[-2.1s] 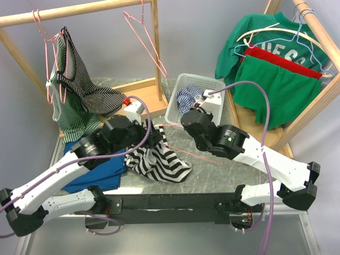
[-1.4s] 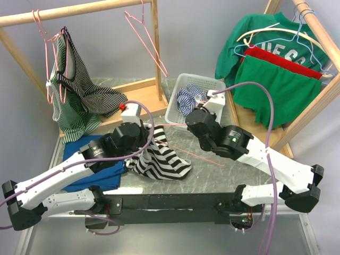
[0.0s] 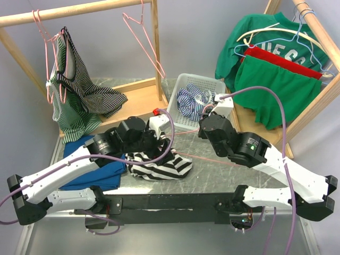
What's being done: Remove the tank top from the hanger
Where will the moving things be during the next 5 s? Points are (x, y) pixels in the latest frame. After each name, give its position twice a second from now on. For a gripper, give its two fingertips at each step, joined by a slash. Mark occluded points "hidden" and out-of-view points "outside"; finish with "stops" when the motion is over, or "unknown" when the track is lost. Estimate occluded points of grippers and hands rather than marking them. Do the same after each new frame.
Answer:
pink wire hanger: (199, 144) (195, 145) (191, 146) (188, 146) (181, 144) (158, 134) (121, 105) (116, 61) (114, 45) (114, 35) (118, 38)
robot's left gripper: (163, 144)/(174, 157) (159, 134)/(170, 151) (161, 145)/(168, 155) (162, 146)/(164, 150) (163, 149)/(163, 149) (144, 147)/(144, 147) (118, 118)/(118, 118) (116, 79)/(116, 79) (114, 63)/(114, 63) (117, 53)/(117, 53) (121, 57)/(122, 57)
robot's right gripper: (202, 121)/(202, 121) (200, 122)/(200, 122) (197, 123)/(197, 123) (192, 125)/(192, 125) (187, 125)/(194, 124) (209, 121)/(227, 124) (203, 123)/(221, 126) (191, 129)/(209, 130) (189, 131)/(207, 132) (184, 134)/(202, 135) (180, 137)/(197, 137)

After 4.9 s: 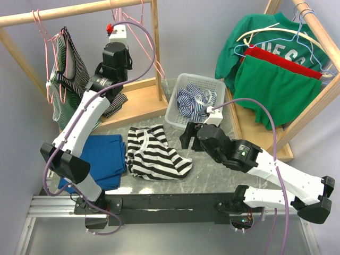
black and white wide-striped tank top: (155, 156) (155, 156) (155, 156) (155, 156) (153, 153) (153, 148) (152, 152) (152, 156) (153, 157) (159, 155) (173, 139)
pink wire hanger: (119, 36) (114, 43) (120, 41) (117, 42) (120, 41) (121, 41) (117, 42) stops
robot's left gripper: (121, 56)/(121, 56) (107, 64)/(129, 63) (94, 88)/(117, 85) (99, 118)/(119, 115) (103, 123)/(122, 120) (106, 126)/(125, 123) (106, 125)/(125, 123) (106, 126)/(125, 124) stops
robot's right gripper: (181, 137)/(198, 137) (176, 141)/(194, 141) (162, 160)/(180, 156) (155, 166)/(172, 164) (167, 163)/(168, 163) (169, 143)/(170, 143) (150, 150)/(163, 147) (142, 143)/(159, 141) (150, 148)/(163, 147) (164, 152)/(165, 152) (191, 119)/(194, 119)

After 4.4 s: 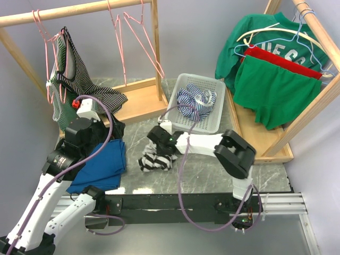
black and white wide-striped tank top: (157, 158) (170, 142) (184, 127) (193, 116) (196, 115) (197, 116) (198, 117) (198, 115) stops
robot's left gripper: (105, 127)/(124, 124) (106, 128)/(125, 126) (108, 128)/(126, 125) (108, 128)/(126, 125) (108, 128)/(126, 125) (108, 128)/(126, 125) (107, 126)/(126, 124) (89, 102)/(110, 98) (75, 79)/(100, 74) (62, 79)/(86, 72) (56, 81)/(80, 73)
robot's right gripper: (161, 151)/(162, 151) (184, 125)/(186, 126) (200, 92)/(202, 93) (201, 116)/(203, 117) (207, 104)/(209, 105) (206, 116)/(209, 117) (201, 101)/(217, 107) (184, 123)/(201, 126) (171, 141)/(189, 141) (171, 146)/(188, 146) (170, 148)/(187, 147)

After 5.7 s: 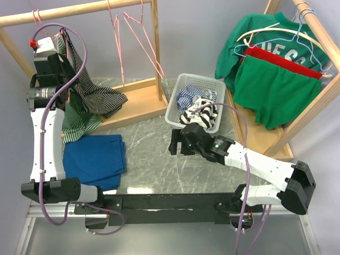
black thin-striped tank top: (88, 85) (89, 85) (92, 85) (96, 84) (102, 87) (109, 100) (118, 115) (129, 119) (140, 123) (142, 124) (144, 124)
pink wire hanger: (61, 58) (62, 58) (65, 55) (70, 50) (79, 56) (94, 82) (114, 106) (133, 117) (144, 125) (147, 128) (148, 128)
robot's left gripper: (61, 79)/(72, 75) (67, 77)/(68, 76) (74, 73)/(74, 73) (78, 66)/(78, 66) (82, 77)/(83, 77) (90, 102)/(90, 102) (111, 123)/(111, 123) (125, 134)/(126, 134) (134, 141)/(134, 141) stops
robot's right gripper: (170, 148)/(187, 148) (169, 149)/(187, 149) (169, 150)/(187, 149) (169, 152)/(187, 150) (169, 152)/(187, 150) (169, 150)/(187, 149) (171, 150)/(188, 148) (174, 145)/(192, 145) (190, 121)/(203, 125) (179, 119)/(189, 122) (186, 117)/(186, 117)

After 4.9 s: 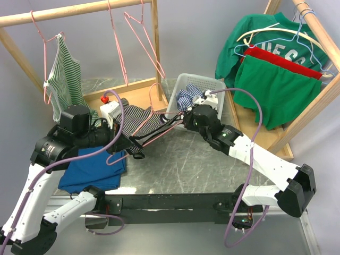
black thin-striped tank top: (143, 124) (148, 125) (144, 126) (145, 130) (145, 133) stops
pink wire hanger: (147, 128) (151, 130) (144, 120) (148, 124) (158, 137) (163, 142) (165, 143) (167, 143) (173, 140) (178, 136) (180, 134)
robot's left gripper: (134, 144)/(134, 144) (134, 145)/(135, 145) (130, 140)/(130, 140) (136, 136)/(136, 136) (146, 149)/(146, 149) (150, 154)/(151, 154) (152, 153)/(152, 153) (143, 140)/(153, 147) (131, 122)/(149, 128) (140, 131)/(157, 137) (144, 132)/(161, 137)
robot's right gripper: (185, 117)/(185, 117) (200, 111)/(200, 111) (183, 134)/(183, 134) (171, 154)/(176, 153) (168, 129)/(179, 126) (171, 116)/(178, 116) (170, 120)/(173, 120) (175, 122)/(175, 122) (182, 122)/(182, 122) (187, 118)/(187, 118) (185, 115)/(185, 115)

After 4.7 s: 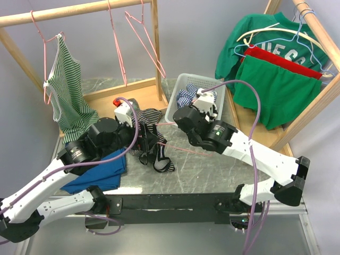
pink wire hanger: (180, 134) (181, 134) (183, 135) (189, 138) (194, 142) (196, 144) (189, 145) (183, 145) (180, 146) (177, 144) (170, 143)
robot's left gripper: (142, 132)/(159, 138) (145, 132)/(161, 135) (148, 131)/(153, 131) (142, 128)/(142, 128) (136, 137)/(137, 137) (131, 142)/(151, 143) (144, 135)/(161, 144) (154, 144)/(164, 156) (160, 149)/(163, 154) (160, 148)/(160, 148) (155, 148)/(155, 148)
robot's right gripper: (186, 116)/(186, 116) (185, 115)/(185, 115) (187, 115)/(187, 115) (195, 122)/(195, 122) (210, 128)/(210, 128) (212, 128)/(212, 128) (197, 127)/(197, 127) (190, 126)/(190, 126) (188, 125)/(188, 125) (187, 126)/(187, 126) (178, 128)/(194, 126)

